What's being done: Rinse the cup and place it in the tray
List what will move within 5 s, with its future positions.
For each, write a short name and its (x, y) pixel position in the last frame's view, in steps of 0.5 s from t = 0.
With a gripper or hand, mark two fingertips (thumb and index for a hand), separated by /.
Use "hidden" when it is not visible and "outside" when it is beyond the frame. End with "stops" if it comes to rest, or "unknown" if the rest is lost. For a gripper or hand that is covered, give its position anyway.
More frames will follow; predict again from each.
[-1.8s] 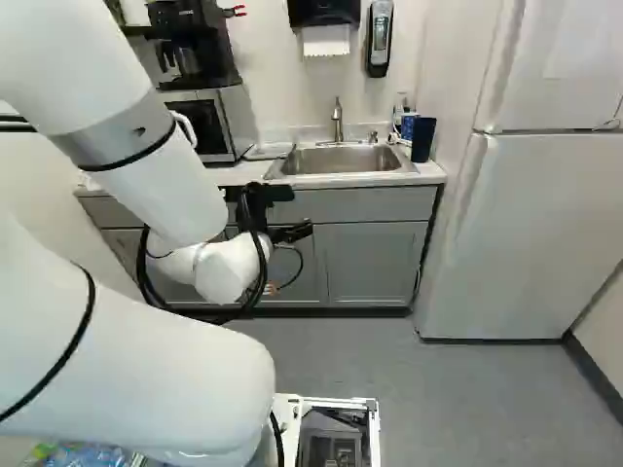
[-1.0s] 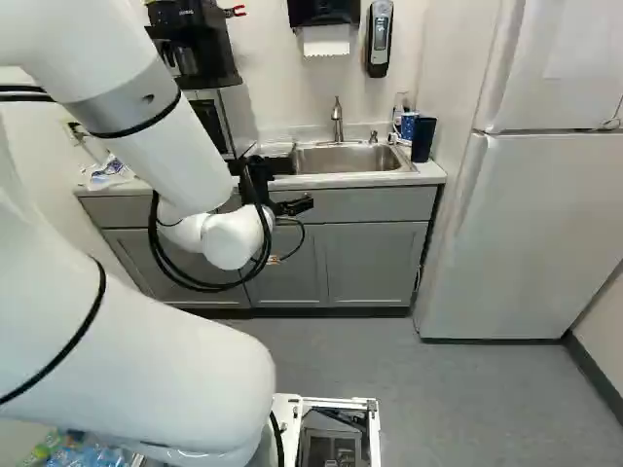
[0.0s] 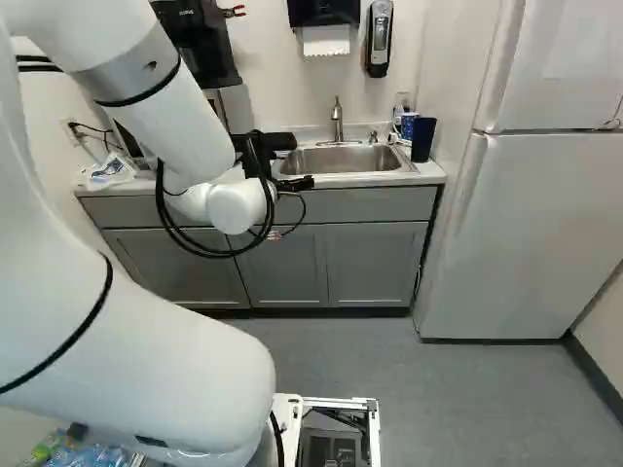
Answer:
black robot gripper: (260, 185)/(311, 182) (260, 177)/(311, 174) (260, 168)/(311, 166) (259, 159)/(310, 158) (260, 152)/(311, 152) (262, 146)/(312, 147) (265, 136)/(315, 139) (268, 126)/(319, 129) (271, 114)/(322, 117) (275, 103)/(325, 105) (275, 100)/(326, 102)

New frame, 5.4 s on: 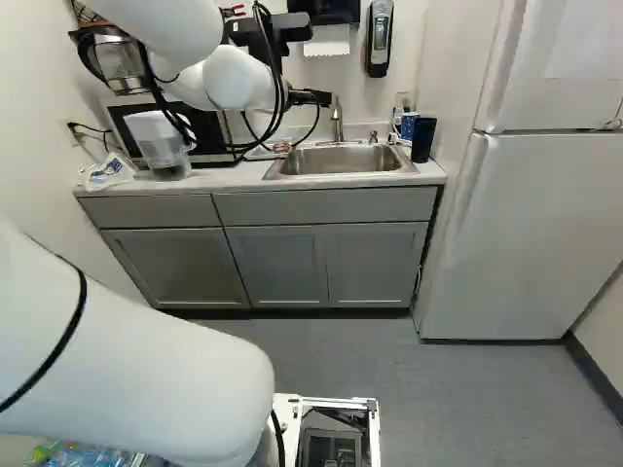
dark blue cup: (422, 139) (425, 142) (425, 144) (418, 147) (409, 150) (401, 154) (400, 159) (400, 163) stops
metal faucet handle: (338, 104) (335, 104) (329, 105) (318, 107) (305, 109) (293, 111) (287, 114) (283, 118) stops

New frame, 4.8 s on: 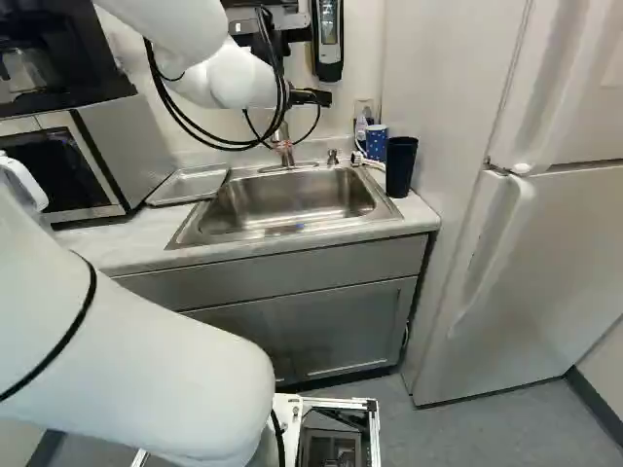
black robot gripper: (278, 99)/(327, 101) (282, 100)/(328, 102) (285, 100)/(328, 103) (285, 103)/(325, 107) (282, 111)/(322, 115) (283, 110)/(321, 114) (284, 103)/(321, 107) (285, 101)/(323, 105) (286, 99)/(324, 103) (296, 99)/(336, 104) (295, 101)/(337, 105)

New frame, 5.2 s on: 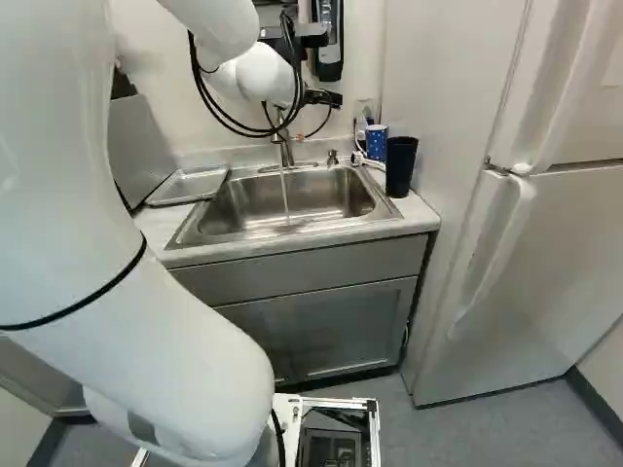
black robot gripper: (295, 101)/(337, 106) (285, 103)/(329, 107) (275, 107)/(323, 111) (269, 115)/(319, 118) (264, 126)/(315, 128) (261, 137)/(313, 138) (260, 147)/(311, 147) (259, 153)/(311, 154) (263, 157)/(314, 159) (276, 157)/(326, 160) (293, 155)/(343, 161)

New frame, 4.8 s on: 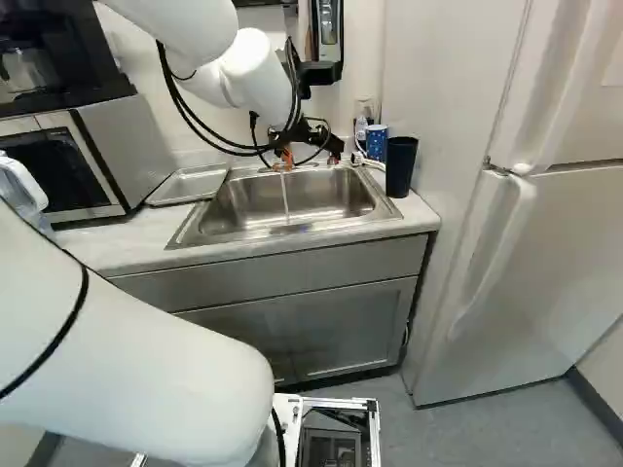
black robot gripper: (286, 157)/(335, 161) (299, 153)/(350, 161) (306, 152)/(355, 163) (321, 150)/(365, 165) (346, 150)/(386, 170) (368, 150)/(405, 173) (380, 149)/(417, 172) (383, 148)/(420, 169) (382, 151)/(422, 165) stops

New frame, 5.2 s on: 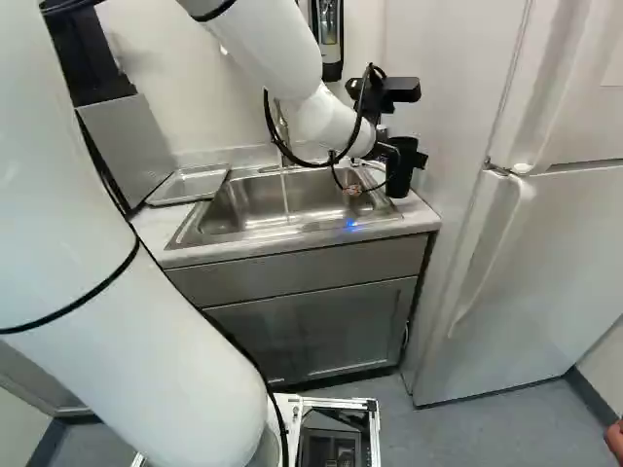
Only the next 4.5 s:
dark blue cup: (400, 166) (400, 166) (400, 166) (400, 166) (398, 164) (397, 158) (395, 147) (387, 140) (373, 141) (355, 145)
black robot gripper: (381, 157)/(422, 161) (382, 167)/(421, 172) (383, 167)/(420, 173) (385, 167)/(417, 173) (385, 166)/(413, 171) (385, 160)/(411, 164) (383, 149)/(409, 153) (374, 143)/(401, 147) (359, 144)/(386, 147) (341, 149)/(369, 149)
human hand: (621, 439)/(619, 423) (621, 437)/(618, 421) (620, 433)/(616, 413) (620, 432)/(617, 413) (621, 428)/(617, 410) (621, 407)/(616, 387) (621, 380)/(615, 357) outside outside outside

